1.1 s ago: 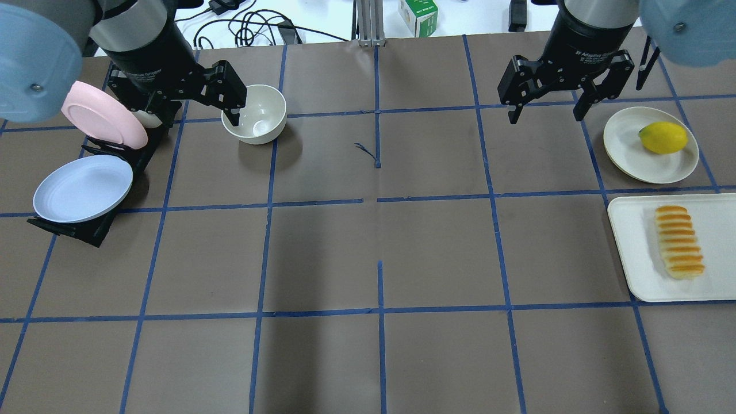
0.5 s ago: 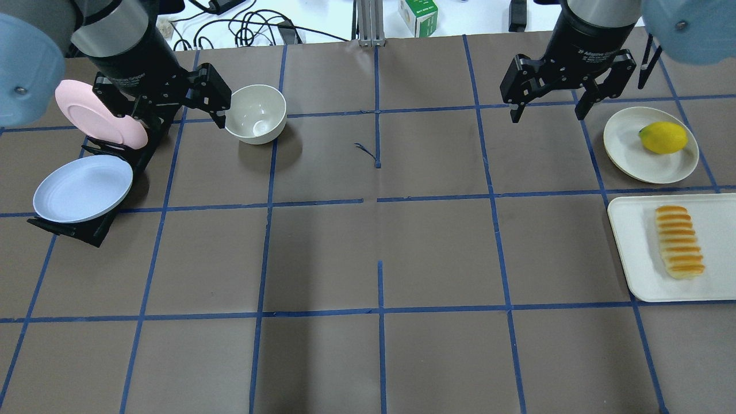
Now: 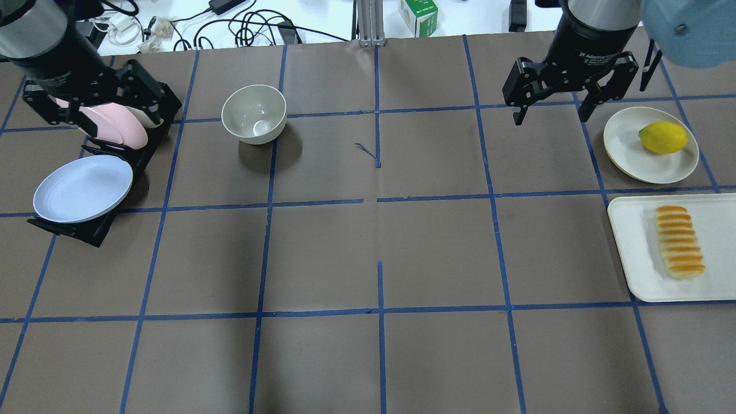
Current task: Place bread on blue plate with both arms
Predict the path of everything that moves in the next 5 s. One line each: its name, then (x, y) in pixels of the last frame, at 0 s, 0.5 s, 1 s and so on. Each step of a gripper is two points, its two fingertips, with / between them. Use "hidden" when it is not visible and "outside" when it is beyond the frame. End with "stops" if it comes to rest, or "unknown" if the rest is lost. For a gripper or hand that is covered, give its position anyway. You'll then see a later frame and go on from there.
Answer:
blue plate: (83, 189) (83, 189) (83, 189) (83, 189) (83, 189) (83, 188) (80, 186) (128, 170) (243, 144) (330, 156) (367, 184)
ridged bread loaf: (680, 241) (680, 241) (680, 241) (680, 241) (680, 241) (680, 241) (680, 241) (681, 240) (687, 230) (689, 205) (674, 185)
robot's left gripper: (101, 132)/(158, 120) (26, 155)/(78, 133) (8, 180)/(52, 157) (15, 204)/(55, 181) (28, 212)/(53, 196) (41, 205)/(41, 205) (26, 198)/(26, 198) (65, 194)/(65, 194) (200, 156)/(200, 156) (299, 169)/(299, 169) (331, 203)/(331, 203)
robot's right gripper: (518, 122)/(578, 119) (522, 115)/(582, 112) (536, 106)/(591, 108) (603, 151)/(653, 153) (637, 207)/(686, 207) (660, 234)/(707, 233) (652, 241)/(697, 240) (659, 238)/(700, 236) (680, 227)/(692, 226) (690, 196)/(697, 195) (670, 176)/(674, 176)

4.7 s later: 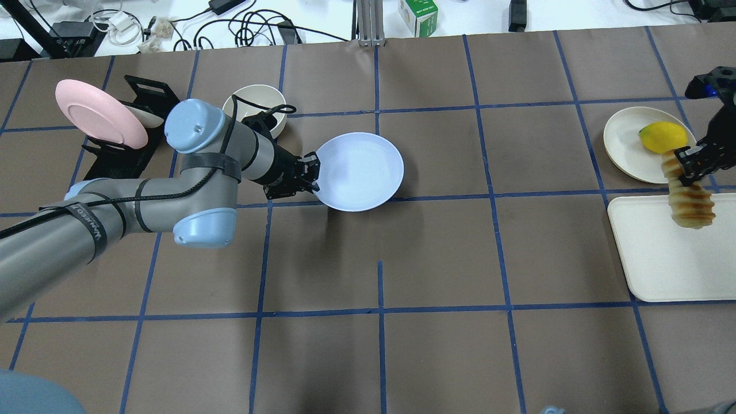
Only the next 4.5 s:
blue plate: (358, 171) (375, 195) stops
ridged bread loaf: (688, 191) (663, 180) (627, 172) (487, 172) (428, 185) (376, 197) stops
robot's left gripper: (317, 189)/(317, 189) (336, 205)/(336, 205) (301, 186)/(336, 171) (222, 165)/(280, 159) (185, 158)/(252, 154) (157, 159)/(224, 151) (163, 163)/(226, 156) stops
robot's right gripper: (685, 182)/(690, 182) (654, 171)/(658, 170) (600, 159)/(605, 158) (487, 159)/(492, 158) (399, 171)/(403, 171) (376, 191)/(381, 191) (366, 173)/(402, 176) (452, 119)/(501, 118) (494, 114)/(551, 112) (505, 107)/(562, 105)

